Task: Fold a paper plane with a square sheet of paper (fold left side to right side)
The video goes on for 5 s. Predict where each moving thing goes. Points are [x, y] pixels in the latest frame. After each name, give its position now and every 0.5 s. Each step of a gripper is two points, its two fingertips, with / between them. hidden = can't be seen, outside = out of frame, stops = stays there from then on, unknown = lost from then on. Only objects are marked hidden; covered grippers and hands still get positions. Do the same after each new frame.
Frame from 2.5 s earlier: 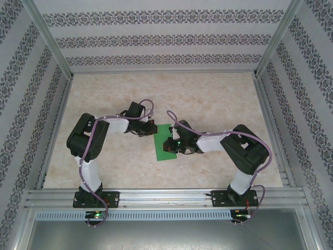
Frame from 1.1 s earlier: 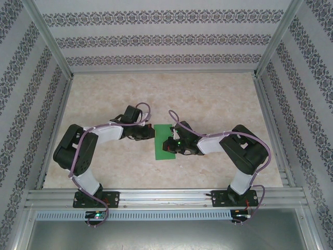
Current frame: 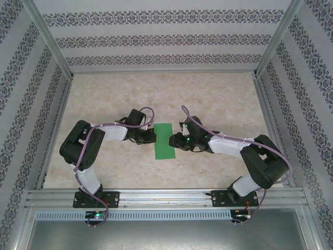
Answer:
robot's left gripper: [156, 141]/[156, 141] [156, 141]/[156, 141] [155, 141]/[155, 141] [155, 141]/[155, 141] [155, 141]/[155, 141] [155, 141]/[155, 141] [155, 141]/[155, 141] [155, 141]/[155, 141] [155, 140]/[155, 140] [153, 133]/[157, 133] [158, 146]/[166, 152]
robot's right gripper: [169, 144]/[174, 145] [172, 152]/[177, 154] [172, 154]/[176, 155] [172, 154]/[175, 155] [171, 154]/[175, 155] [167, 152]/[171, 153] [167, 146]/[172, 148] [167, 140]/[171, 142] [169, 141]/[170, 142] stops

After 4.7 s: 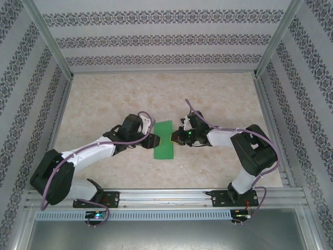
robot's left gripper: [153, 138]/[160, 140] [162, 150]/[169, 159] [169, 149]/[176, 159] [167, 150]/[170, 155] [171, 153]/[171, 153] [168, 151]/[168, 151] [169, 150]/[169, 150] [167, 151]/[167, 151] [165, 149]/[165, 149] [162, 149]/[162, 149] [161, 147]/[161, 147]
robot's right gripper: [170, 140]/[170, 140] [170, 140]/[170, 140] [170, 140]/[170, 140] [170, 140]/[170, 140] [170, 139]/[172, 141] [180, 135]/[183, 136] [172, 152]/[172, 152] [171, 156]/[171, 156] stops

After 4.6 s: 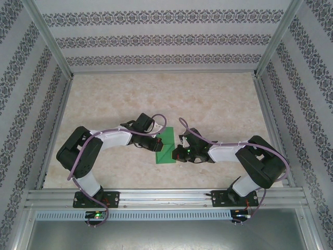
robot's right gripper: [172, 157]/[172, 157] [172, 157]/[172, 157] [172, 157]/[172, 157] [172, 157]/[172, 157] [172, 157]/[172, 157] [169, 152]/[169, 152] [164, 147]/[164, 147] [164, 148]/[164, 148] stops

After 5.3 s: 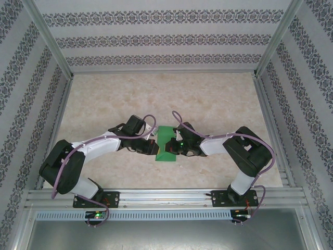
robot's right gripper: [165, 150]/[165, 150] [165, 150]/[165, 150] [165, 150]/[165, 150] [165, 150]/[165, 150] [165, 150]/[165, 150] [165, 150]/[165, 150] [165, 150]/[165, 150] [162, 148]/[163, 148] [163, 151]/[163, 151] [164, 150]/[164, 150] [173, 144]/[173, 144]

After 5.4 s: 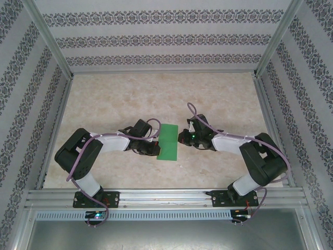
robot's right gripper: [178, 140]/[178, 140] [167, 146]/[167, 146] stops

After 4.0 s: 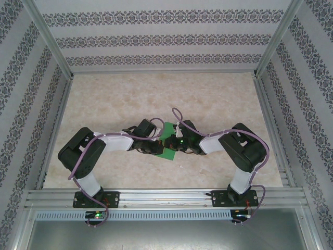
robot's left gripper: [162, 152]/[162, 152] [160, 152]/[160, 152] [158, 152]/[158, 152] [157, 152]/[157, 152] [156, 153]/[156, 153] [152, 155]/[152, 155] [152, 145]/[155, 145] [162, 142]/[166, 143] [166, 141]/[166, 141] [165, 136]/[165, 136] [164, 136]/[164, 136]
robot's right gripper: [165, 145]/[165, 145] [165, 145]/[165, 145] [165, 145]/[165, 145] [165, 145]/[165, 145] [165, 145]/[165, 145] [167, 145]/[167, 145] [174, 137]/[180, 139] [185, 143]/[195, 146] [185, 144]/[193, 146] [178, 141]/[185, 144] [171, 137]/[175, 139]

